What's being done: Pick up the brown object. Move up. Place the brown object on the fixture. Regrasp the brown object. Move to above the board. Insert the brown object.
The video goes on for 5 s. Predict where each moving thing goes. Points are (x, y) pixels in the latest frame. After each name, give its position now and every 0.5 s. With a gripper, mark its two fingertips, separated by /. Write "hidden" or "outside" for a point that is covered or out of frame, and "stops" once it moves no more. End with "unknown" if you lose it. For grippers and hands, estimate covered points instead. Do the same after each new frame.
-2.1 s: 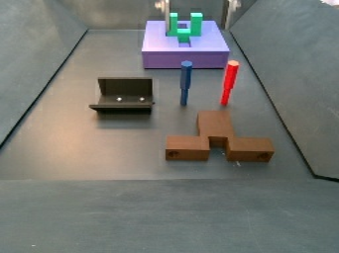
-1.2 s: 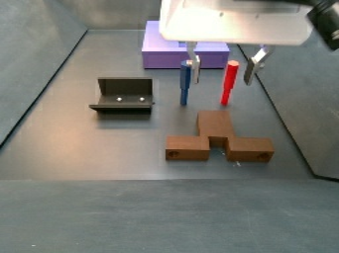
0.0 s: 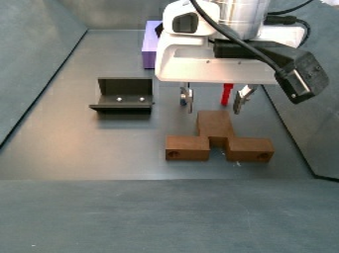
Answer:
brown T-shaped block: (218, 139) (218, 139) (218, 139) (217, 139) (219, 138) (221, 139) (223, 134) (224, 127) (210, 118) (188, 107) (170, 98)
gripper: (188, 109)/(232, 111) (191, 114)/(233, 116) (188, 119)/(228, 120) (189, 121)/(229, 122) (202, 120)/(221, 120) (204, 121)/(222, 121) (204, 123)/(223, 124) (206, 110)/(225, 111) (195, 98)/(216, 99) (176, 84)/(197, 87) (157, 70)/(179, 73)

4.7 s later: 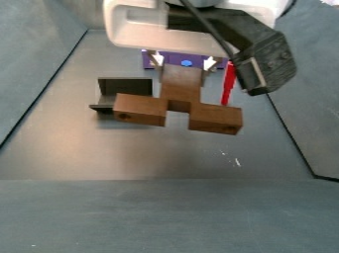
brown T-shaped block: (179, 102) (165, 95) (150, 87) (137, 80) (130, 71) (125, 71) (121, 74) (117, 77) (114, 82) (111, 85) (109, 86)
gripper: (167, 78)/(189, 81) (151, 66)/(173, 68) (140, 58)/(162, 61) (129, 52)/(150, 54) (120, 40)/(140, 42) (116, 38)/(136, 40) (113, 43)/(133, 46) (111, 51)/(129, 53) (107, 59)/(124, 60) (104, 60)/(121, 60) (101, 63)/(118, 64)

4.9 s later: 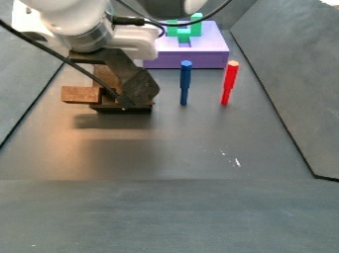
brown T-shaped block: (108, 86) (111, 86) (114, 86) stops
gripper: (101, 63)/(118, 64) (104, 64)/(121, 66) (108, 66)/(125, 67) (96, 61)/(134, 64) (89, 33)/(129, 38) (85, 19)/(127, 25) (82, 18)/(123, 21) (77, 17)/(120, 21) (72, 23)/(117, 26) (71, 29)/(117, 32) (83, 49)/(126, 51)

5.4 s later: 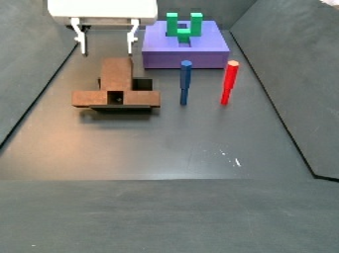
brown T-shaped block: (116, 86) (116, 86) (116, 86) (116, 86) (116, 86) (116, 86) (116, 85) (116, 85) (117, 85) (114, 71) (106, 37)
gripper: (85, 55)/(127, 55) (87, 60)/(128, 59) (94, 61)/(135, 60) (94, 64)/(134, 62) (95, 71)/(134, 69) (97, 76)/(135, 74) (98, 76)/(135, 74) (108, 75)/(125, 74) (108, 75)/(125, 74) (109, 73)/(126, 73) (98, 35)/(118, 35)

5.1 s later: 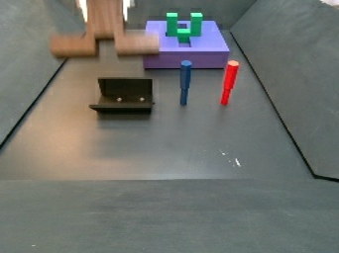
brown T-shaped block: (105, 31) hidden hidden hidden hidden hidden hidden hidden (188, 0) (183, 2) (179, 3)
gripper: (95, 22)/(116, 22) outside outside outside outside outside outside outside outside outside outside

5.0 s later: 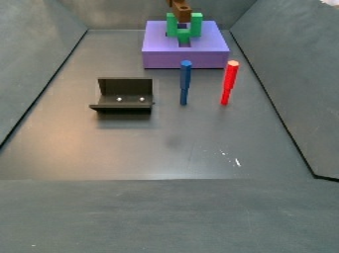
brown T-shaped block: (179, 3) (179, 1) (182, 1) (186, 3) (186, 5) (184, 8) (183, 13) (184, 15) (184, 17) (185, 19) (185, 23)
gripper: outside outside outside outside outside outside outside outside/(181, 1) outside/(183, 2) (183, 0)/(183, 4) (184, 4)/(184, 8)

